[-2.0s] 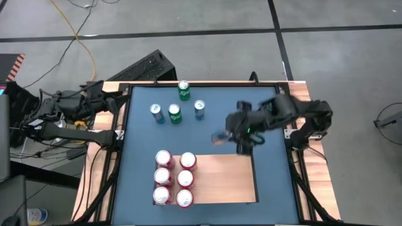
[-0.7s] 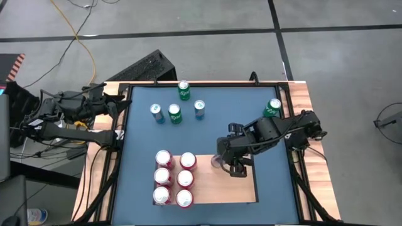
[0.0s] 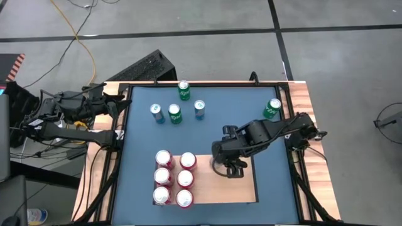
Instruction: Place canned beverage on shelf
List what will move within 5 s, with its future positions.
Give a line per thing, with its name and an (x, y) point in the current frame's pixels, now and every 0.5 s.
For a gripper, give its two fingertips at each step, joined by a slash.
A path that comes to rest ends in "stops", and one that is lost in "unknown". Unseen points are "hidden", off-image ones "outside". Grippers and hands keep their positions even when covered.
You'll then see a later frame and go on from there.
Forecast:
robot's right gripper: (225, 161)/(224, 151) (225, 165)/(224, 151) (225, 162)/(224, 147) (254, 138)/(254, 121) (253, 150)/(255, 136) (238, 159)/(240, 145) (235, 161)/(236, 148) (234, 164)/(232, 151) (229, 164)/(226, 151) (224, 167)/(219, 155) (217, 174)/(212, 162)

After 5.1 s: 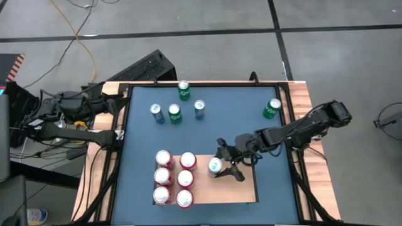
slim blue can: (215, 167) (209, 177) (209, 181) (208, 183) (207, 186) (209, 190) (207, 193) stops
robot's right gripper: (215, 177)/(210, 165) (208, 187)/(204, 175) (208, 192)/(205, 180) (208, 195)/(204, 182) (208, 196)/(204, 183) (209, 200)/(204, 186) (205, 202)/(201, 189) stops

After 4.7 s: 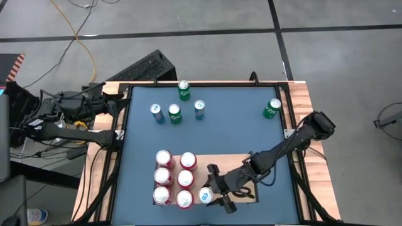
slim blue can: (200, 110) (200, 110) (200, 110) (200, 110) (200, 110) (200, 110) (200, 110) (199, 110) (199, 110) (200, 112) (211, 109)
robot's right gripper: (206, 205)/(201, 191) (206, 206)/(201, 191) (208, 208)/(202, 191) (213, 204)/(207, 186) (231, 184)/(226, 167) (218, 126)/(220, 110) (199, 112)/(202, 99) (195, 109)/(200, 97) (195, 112)/(198, 102) (196, 113)/(198, 106) (207, 111)/(209, 102)

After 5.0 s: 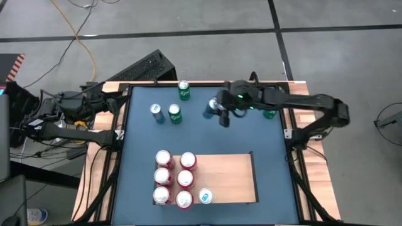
slim blue can: (211, 109) (225, 149) (219, 160) (213, 176) (211, 175) (210, 174) (209, 174) stops
robot's right gripper: (207, 111)/(209, 102) (223, 154)/(219, 142) (218, 168)/(213, 156) (213, 183)/(206, 172) (211, 183)/(204, 172) (211, 183)/(204, 173) (209, 182)/(201, 172) (208, 183)/(201, 173) (208, 183)/(200, 171) stops

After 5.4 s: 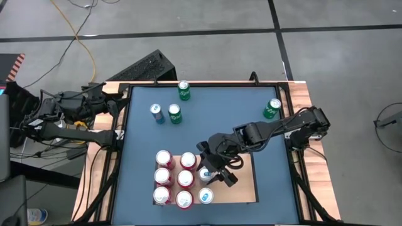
robot's left gripper: (125, 94)/(132, 98) (125, 94)/(132, 98) (136, 99)/(139, 107) (150, 109)/(150, 115) (142, 106)/(142, 107) (143, 104)/(143, 104) stops
robot's right gripper: (206, 184)/(197, 171) (207, 182)/(198, 169) (211, 162)/(204, 148) (208, 147)/(208, 145) (204, 151)/(204, 151) (203, 158)/(203, 158) (200, 161)/(200, 161) (198, 161)/(198, 161) (197, 160)/(197, 160) (199, 163)/(199, 163) (196, 165)/(196, 165)

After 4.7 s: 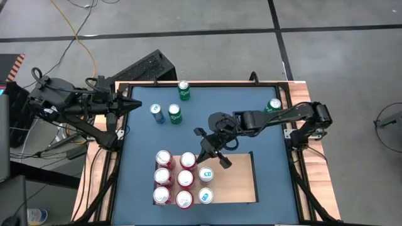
robot's left gripper: (143, 103)/(143, 103) (143, 103)/(143, 103) (143, 102)/(143, 102) (166, 146)/(166, 146) (170, 192)/(170, 192) (177, 217)/(177, 217) outside (184, 221)/(184, 221) (186, 212)/(186, 212) (186, 208)/(186, 208) (180, 205)/(180, 205)
robot's right gripper: (197, 163)/(197, 163) (196, 164)/(196, 164) (198, 158)/(198, 158) (221, 138)/(221, 138) (232, 125)/(232, 125) (233, 136)/(233, 136) (236, 145)/(236, 145) (236, 145)/(236, 145) (236, 145)/(236, 145) (236, 145)/(236, 145) (234, 141)/(234, 141)

